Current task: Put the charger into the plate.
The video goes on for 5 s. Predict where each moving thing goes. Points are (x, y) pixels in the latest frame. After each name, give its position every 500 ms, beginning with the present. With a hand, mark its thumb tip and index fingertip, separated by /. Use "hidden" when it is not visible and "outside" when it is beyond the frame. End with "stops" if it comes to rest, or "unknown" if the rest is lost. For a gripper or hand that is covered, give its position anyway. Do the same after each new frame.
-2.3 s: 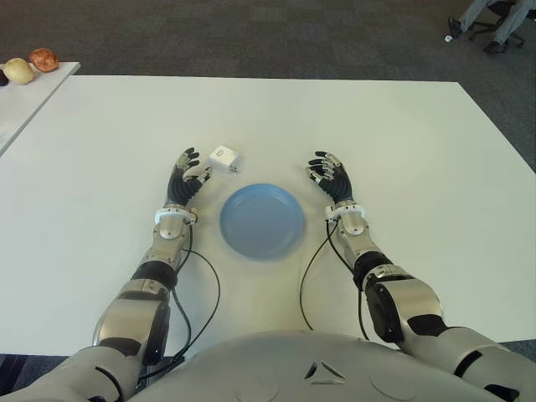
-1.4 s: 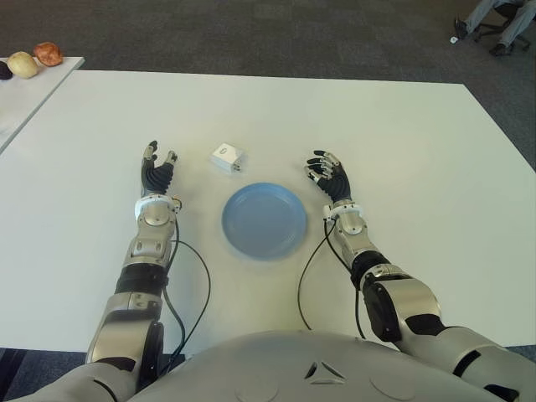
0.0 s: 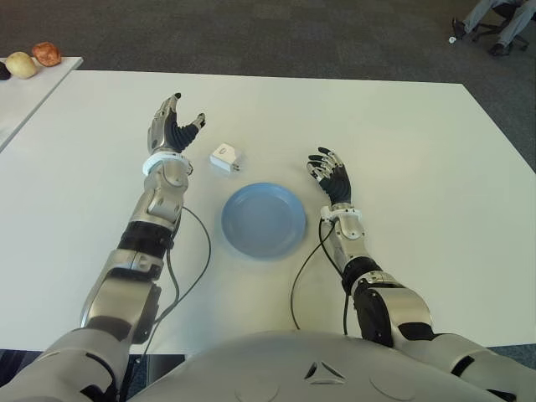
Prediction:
left robot hand: (203, 115)/(178, 95) (218, 135)/(201, 109) (225, 154)/(216, 124) (225, 164)/(224, 133) (224, 174)/(226, 143) (224, 176)/(227, 146) (219, 179)/(225, 150) (212, 183)/(222, 155) (202, 187)/(217, 160) (187, 191)/(205, 166) (180, 193)/(200, 169)

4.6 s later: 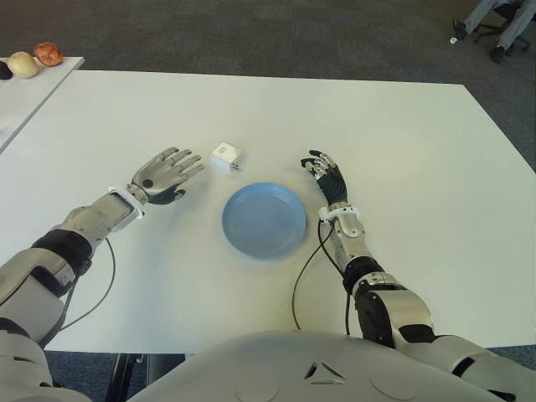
left robot hand: (184, 192)/(204, 167) (179, 194)/(199, 169) (179, 192)/(197, 166) (191, 187)/(205, 155) (203, 180)/(214, 145) (214, 177)/(223, 141) (218, 178)/(227, 143) (223, 180)/(232, 145) (226, 179)/(235, 148) (228, 178)/(237, 151) (229, 178)/(238, 152)

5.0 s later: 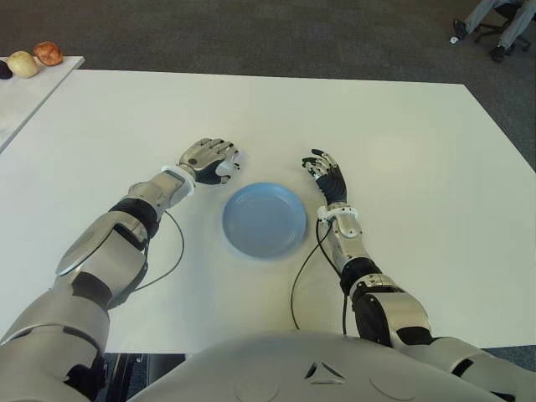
left robot hand: (229, 178)/(238, 152) (229, 178)/(238, 152) (226, 180)/(234, 154) (217, 189)/(227, 162) (208, 198)/(220, 170) (201, 207)/(213, 178) (196, 213)/(210, 184) (196, 210)/(211, 177) (203, 194)/(215, 157) (209, 179)/(219, 142) (216, 172)/(225, 135)

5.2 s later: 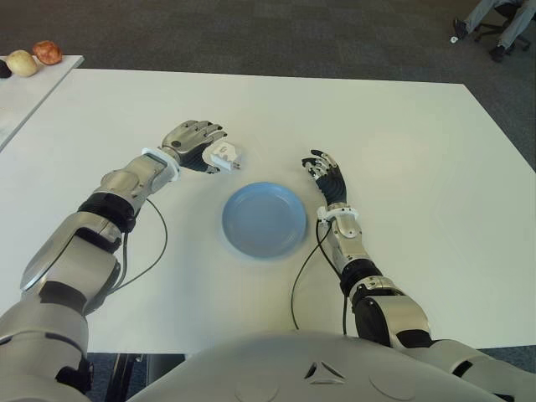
white charger: (226, 157) (227, 158) (229, 158) (235, 160) (236, 160) (236, 160) (232, 163) (220, 168) (212, 173) (204, 178) (203, 185)
left robot hand: (219, 171)/(227, 135) (226, 176)/(230, 141) (233, 181)/(233, 147) (240, 179)/(238, 147) (242, 179)/(239, 147) (240, 179)/(239, 147) (234, 181)/(236, 150) (215, 184)/(226, 157) (204, 192)/(217, 163) (193, 199)/(208, 169) (189, 210)/(206, 178)

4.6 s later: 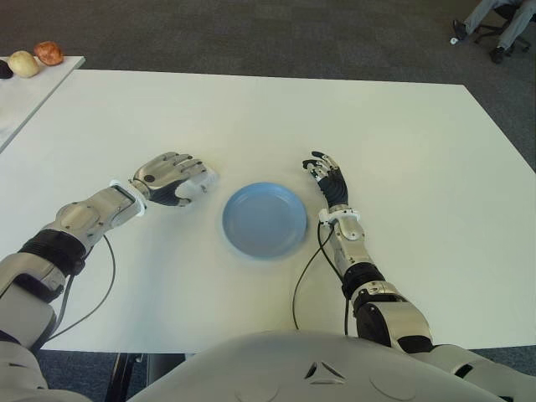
white charger: (203, 179) (203, 187) (203, 194) (202, 200) stops
left robot hand: (191, 201)/(206, 170) (189, 213)/(206, 180) (186, 224)/(207, 191) (184, 234)/(207, 199) (183, 235)/(207, 200) (190, 226)/(211, 188) (201, 206)/(212, 165) (208, 186)/(209, 143) (211, 177)/(204, 138) (211, 172)/(197, 140) (211, 179)/(196, 148)

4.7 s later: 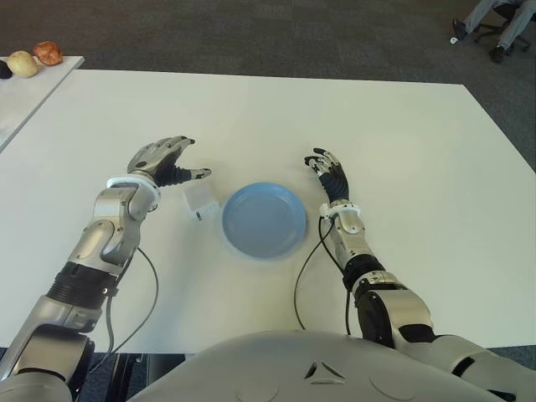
left robot hand: (211, 172)/(195, 142) (211, 184)/(196, 153) (210, 196)/(198, 164) (211, 207)/(200, 174) (213, 213)/(203, 180) (216, 213)/(207, 181) (218, 211)/(208, 179) (220, 209)/(208, 177) (220, 208)/(209, 176) (218, 207)/(206, 176) (214, 206)/(201, 175)

